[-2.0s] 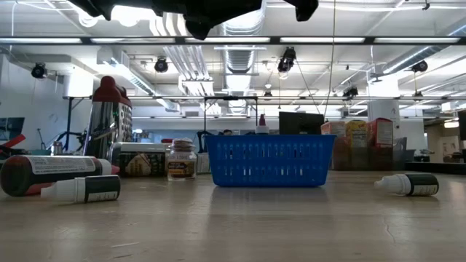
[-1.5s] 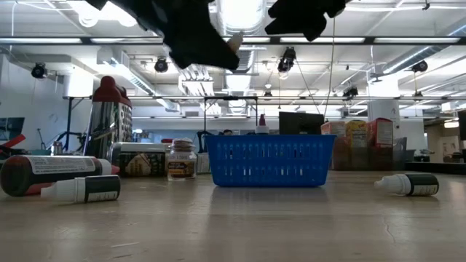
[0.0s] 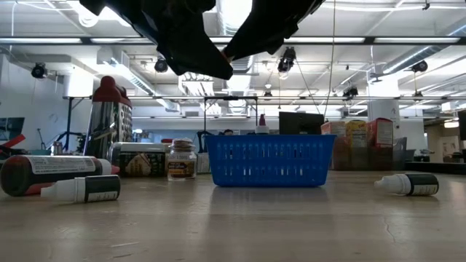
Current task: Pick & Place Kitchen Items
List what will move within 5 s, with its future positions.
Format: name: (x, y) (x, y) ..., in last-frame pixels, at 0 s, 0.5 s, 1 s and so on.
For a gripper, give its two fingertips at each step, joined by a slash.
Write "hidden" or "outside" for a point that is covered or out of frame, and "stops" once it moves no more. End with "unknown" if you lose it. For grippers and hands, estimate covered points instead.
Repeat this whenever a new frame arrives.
small orange bottle with white cap: (225, 57) (226, 57) (245, 74) (280, 109) (295, 130) (299, 150) (301, 165) (302, 167) (302, 168) (303, 171) (304, 174)
robot's left gripper: (227, 76)/(227, 72) (226, 78)/(226, 74) (219, 86)/(217, 79) (217, 68)/(222, 65) (224, 36)/(230, 31) (218, 32)/(224, 25) stops
robot's right gripper: (228, 55)/(228, 59) (228, 56)/(228, 59) (236, 63)/(235, 65) (285, 104)/(284, 105) (301, 130)/(300, 130) (295, 140)/(294, 141) (298, 157)/(297, 157) (302, 158)/(301, 158) (303, 158)/(302, 158) (306, 159)/(303, 159) (303, 139)/(301, 141)

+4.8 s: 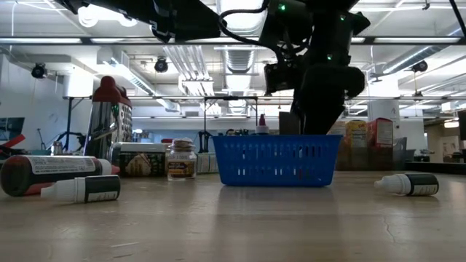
robot's left gripper: (218, 34)/(224, 27) (217, 37)/(223, 31) (214, 47)/(220, 39) (213, 48)/(220, 39) (212, 51)/(218, 44) (212, 51)/(218, 44) (212, 51)/(218, 44) (212, 51)/(218, 44) (212, 51)/(218, 44) (211, 52)/(217, 45) (223, 29)/(224, 15)
robot's right gripper: (307, 154)/(304, 154) (311, 110)/(309, 112) (395, 86)/(394, 86) (386, 76)/(378, 80) (402, 131)/(386, 135) (396, 165)/(378, 165) (403, 192)/(385, 190) (395, 192)/(385, 191) (395, 192)/(386, 191) (399, 165)/(391, 166) (303, 4)/(301, 10)

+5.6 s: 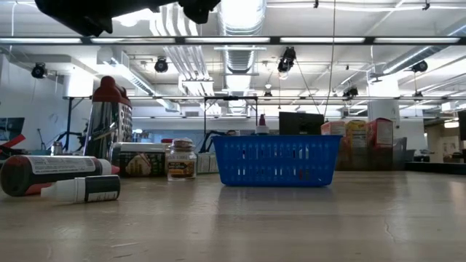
small dark bottle with white cap: hidden hidden hidden hidden hidden hidden (254, 15) (240, 41) (229, 61) (228, 63) (232, 59)
robot's left gripper: outside outside outside outside outside outside (265, 19)/(265, 12) (231, 74)/(229, 69) (223, 84)/(221, 79) (226, 81)/(224, 76) (233, 71)/(232, 65)
robot's right gripper: outside outside outside outside outside outside outside (283, 4)/(279, 24) (252, 35)/(250, 49) (234, 41)/(234, 53) (234, 44)/(234, 52)

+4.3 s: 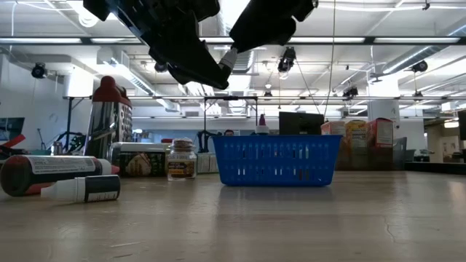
small dark bottle with white cap: (226, 64) (230, 60) (234, 57) (238, 59) (254, 73) (271, 87) (282, 110) (284, 130) (289, 151) (292, 166) (293, 172)
robot's left gripper: (222, 86)/(220, 81) (234, 70)/(232, 65) (233, 71)/(231, 66) (233, 72)/(231, 66) (234, 65)/(228, 53) (222, 49)/(223, 39) (223, 42)/(224, 32) (231, 18)/(233, 6) (231, 5)/outside stops
robot's right gripper: (235, 38)/(236, 51) (234, 43)/(234, 53) (234, 47)/(234, 51) (234, 47)/(234, 51) (241, 53)/(240, 56) (270, 82)/(269, 84) (276, 102)/(276, 103) (283, 124)/(282, 124) (284, 140)/(284, 140) (288, 162)/(287, 162) (288, 162)/(287, 161)

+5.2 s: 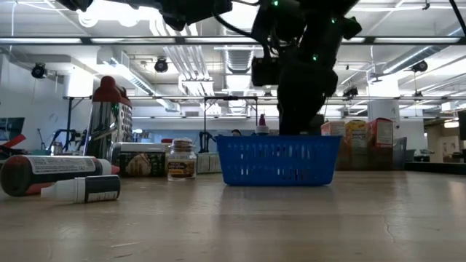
robot's left gripper: (230, 7)/outside (226, 10)/outside (221, 27)/(222, 14) (223, 22)/(223, 11) (210, 52)/(212, 46) (183, 61)/(188, 60) (161, 67)/(167, 62) (159, 79)/(159, 77) (169, 97)/(166, 98) (176, 117)/(173, 118) (186, 130)/(182, 129)
robot's right gripper: (280, 149)/(280, 150) (302, 85)/(301, 87) (343, 45)/(343, 45) (366, 80)/(366, 80) (351, 86)/(351, 86) (345, 92)/(345, 92) (344, 91)/(344, 91) (338, 87)/(338, 87) stops

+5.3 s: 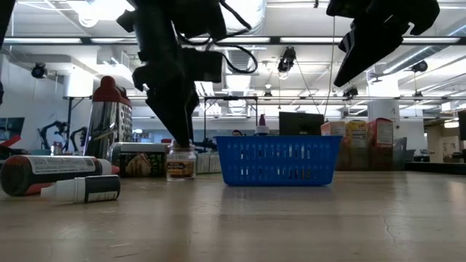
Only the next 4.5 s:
robot's left gripper: (186, 145)/(183, 146) (182, 150)/(178, 151) (182, 138)/(176, 137) (176, 142)/(170, 141) (179, 143)/(173, 144) (180, 143)/(176, 144) (177, 155)/(171, 157) stops
robot's right gripper: (336, 86)/(336, 86) (342, 99)/(342, 99) (341, 100)/(341, 100) (342, 97)/(342, 97) (362, 60)/(362, 60) (378, 54)/(378, 54) (378, 41)/(378, 41) stops

